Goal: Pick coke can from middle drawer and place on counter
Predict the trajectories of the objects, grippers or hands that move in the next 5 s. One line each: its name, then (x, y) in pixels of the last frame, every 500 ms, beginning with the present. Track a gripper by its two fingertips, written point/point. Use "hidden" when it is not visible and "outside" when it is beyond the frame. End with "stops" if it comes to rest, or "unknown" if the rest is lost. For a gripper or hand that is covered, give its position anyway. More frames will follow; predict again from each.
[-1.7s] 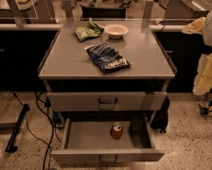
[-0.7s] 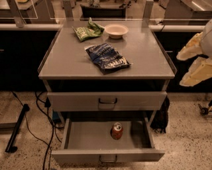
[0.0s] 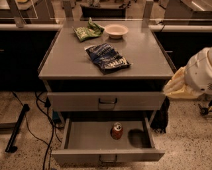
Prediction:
white robot gripper with yellow fingers: (164, 90)/(165, 95) (155, 101)/(156, 104) (148, 110)/(149, 114) (144, 117)/(144, 120) (141, 118)/(141, 121) (139, 119)/(139, 122) (138, 120)/(138, 123) (136, 122)/(136, 125) (133, 121)/(131, 127) (129, 119)/(127, 129) (126, 120)/(123, 131)

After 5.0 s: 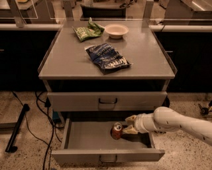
red coke can: (117, 131) (117, 131) (117, 131) (117, 131) (117, 131) (117, 131) (119, 131) (124, 129) (129, 121) (131, 117) (139, 102)
white robot gripper with yellow fingers: (126, 120)/(123, 131) (123, 119)/(119, 135) (121, 119)/(117, 136) (118, 120)/(114, 137) (116, 122)/(113, 135) (116, 122)/(113, 135) (119, 122)/(116, 135) (122, 119)/(120, 134) (127, 109)/(125, 126) (129, 105)/(126, 122) (136, 90)/(134, 107)

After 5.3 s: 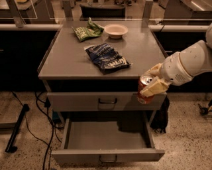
red coke can: (146, 89) (148, 78) (149, 68) (146, 61) (143, 54) (141, 55) (141, 57) (141, 57) (141, 57) (142, 57) (144, 56)
white robot gripper with yellow fingers: (143, 76)/(141, 93) (146, 65)/(142, 82) (148, 53)/(143, 71) (145, 48)/(140, 63) (142, 42)/(137, 55) (140, 43)/(135, 55) (140, 45)/(135, 57) (140, 45)/(135, 57) (140, 45)/(135, 57) (141, 45)/(136, 58) (141, 44)/(137, 63)

